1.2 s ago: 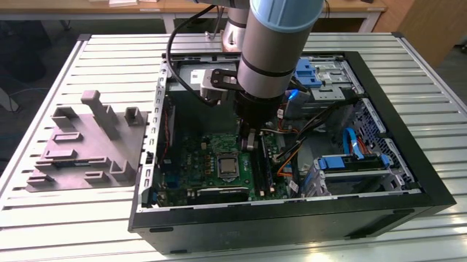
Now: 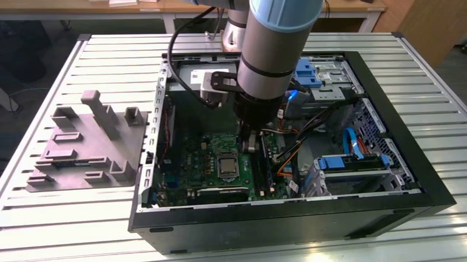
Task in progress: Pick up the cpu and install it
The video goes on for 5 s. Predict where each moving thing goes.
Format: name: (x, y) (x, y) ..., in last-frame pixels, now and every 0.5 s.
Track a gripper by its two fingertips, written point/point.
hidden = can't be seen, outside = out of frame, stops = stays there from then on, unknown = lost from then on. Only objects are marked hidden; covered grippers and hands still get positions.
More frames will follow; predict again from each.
gripper: (245, 152)/(245, 152) (245, 154)/(245, 154) (245, 156)/(245, 157) (246, 158)/(246, 158) (245, 159)/(245, 159) (245, 160)/(245, 161) (245, 162)/(245, 162) (245, 164)/(245, 164) (245, 166)/(245, 166) stops

